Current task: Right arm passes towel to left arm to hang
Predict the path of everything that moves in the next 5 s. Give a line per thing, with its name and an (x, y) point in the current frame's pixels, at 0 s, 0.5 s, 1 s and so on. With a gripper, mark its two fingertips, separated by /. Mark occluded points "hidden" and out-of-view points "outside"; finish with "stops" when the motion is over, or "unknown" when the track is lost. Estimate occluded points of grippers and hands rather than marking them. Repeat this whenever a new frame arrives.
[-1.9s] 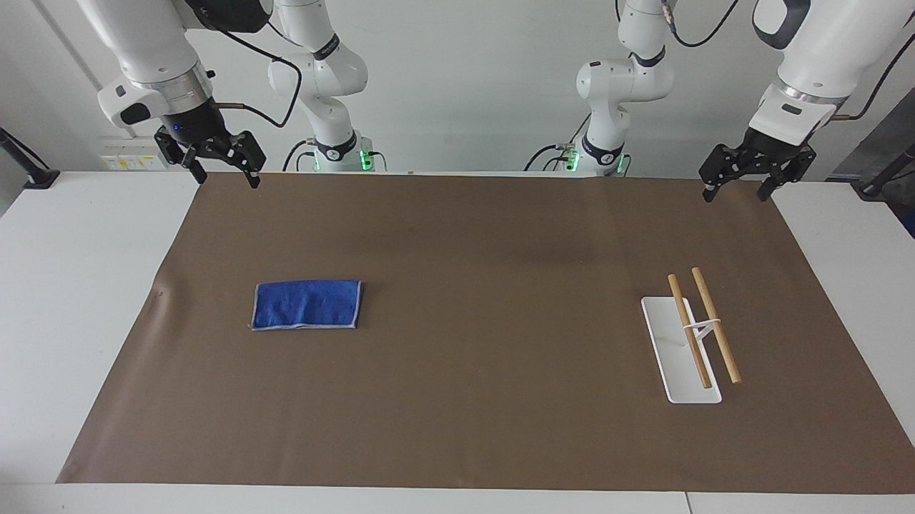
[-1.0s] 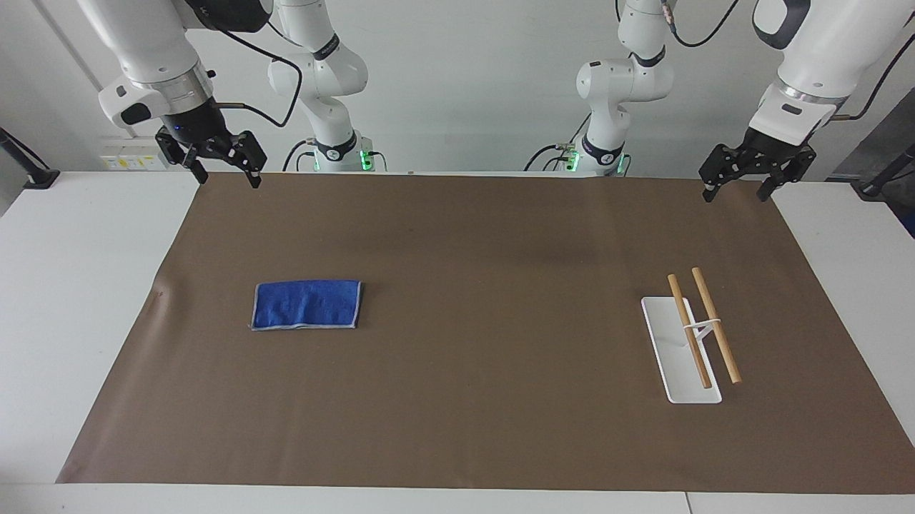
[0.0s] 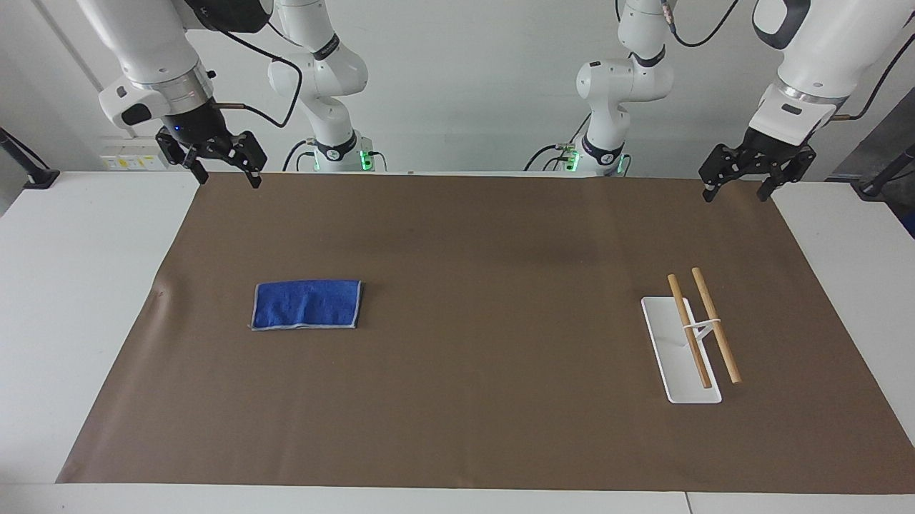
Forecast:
blue towel: (306, 304) (306, 304) (306, 304) (306, 304) (306, 304) (306, 304) (306, 304) (308, 306) (316, 308) (335, 300) (393, 278)
robot's right gripper: (206, 180)/(255, 184) (207, 194)/(256, 198) (245, 251)/(290, 254) (275, 299)/(316, 299) (289, 301)/(328, 297) (291, 305)/(328, 297) (291, 307)/(328, 300) (302, 308)/(318, 305) (309, 303)/(314, 303) (323, 289)/(328, 288) (378, 268)/(383, 267)

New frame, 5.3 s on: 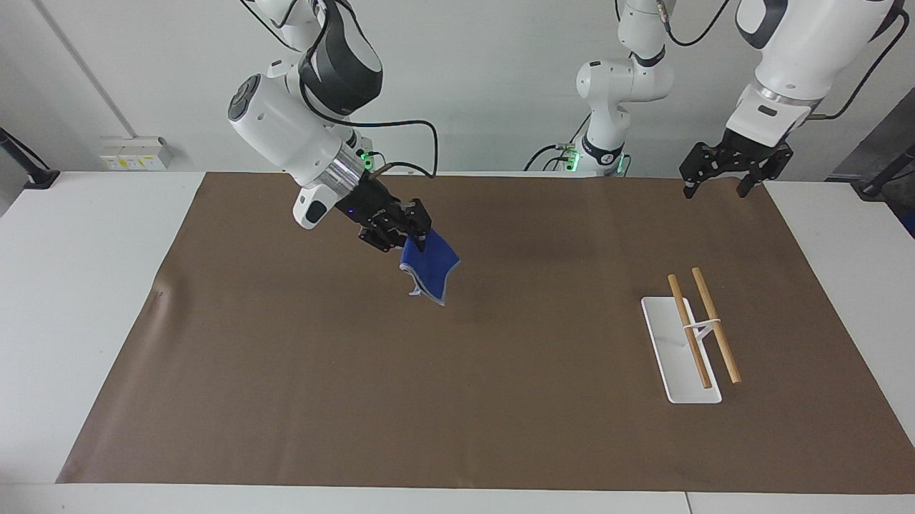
blue towel: (429, 264) (492, 240) (514, 241) (512, 243) (512, 243) (512, 244) (527, 255) (545, 269) (607, 295) (682, 312) (711, 326)
robot's left gripper: (691, 195)/(740, 194) (594, 204)/(630, 198) (556, 211)/(572, 199) (535, 247)/(542, 234) (527, 267)/(531, 259) (530, 265)/(530, 264) (532, 265)/(532, 265) (555, 274)/(555, 274) (634, 302)/(634, 301) (715, 316)/(714, 315) (759, 329)/(758, 329)
robot's right gripper: (421, 251)/(426, 249) (487, 231)/(490, 229) (510, 233)/(513, 230) (509, 233)/(512, 231) (508, 234)/(511, 232) (507, 234)/(510, 232) (500, 239)/(508, 234) (444, 264)/(473, 247) (362, 285)/(402, 278) (301, 257)/(346, 256) (248, 192)/(296, 194)

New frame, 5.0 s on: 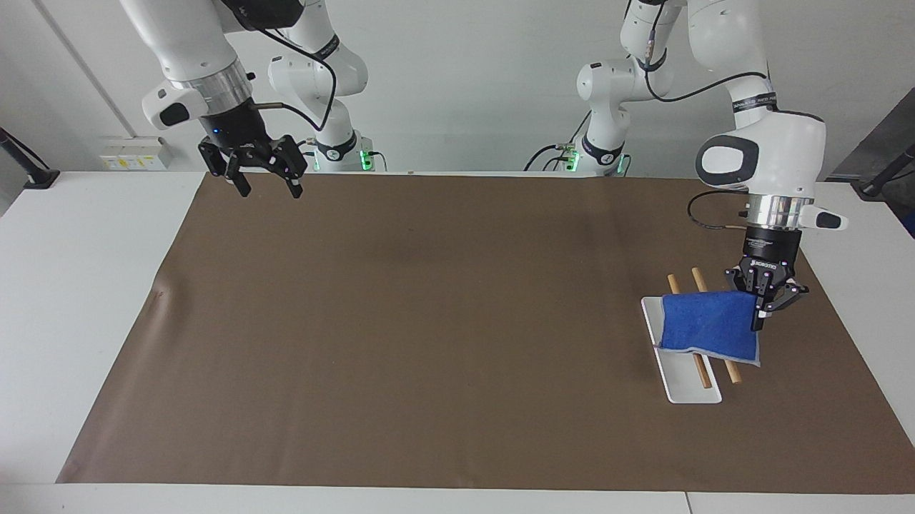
blue towel: (709, 326) (727, 328) (714, 331) (705, 333) (699, 337) stops
robot's left gripper: (756, 329)/(755, 328) (798, 328)/(796, 328) (772, 323)/(767, 323) (793, 320)/(747, 310) (795, 316)/(748, 301) (760, 309)/(737, 289) (699, 301)/(728, 295) (665, 274)/(715, 279) (690, 214)/(744, 219) (707, 174)/(760, 177) (714, 177)/(768, 180)
robot's right gripper: (252, 196)/(300, 197) (204, 169)/(250, 175) (209, 173)/(254, 179) (207, 172)/(254, 178) (197, 172)/(245, 178) (205, 172)/(252, 179) (203, 177)/(253, 180) (207, 179)/(258, 182) (204, 179)/(254, 183) stops

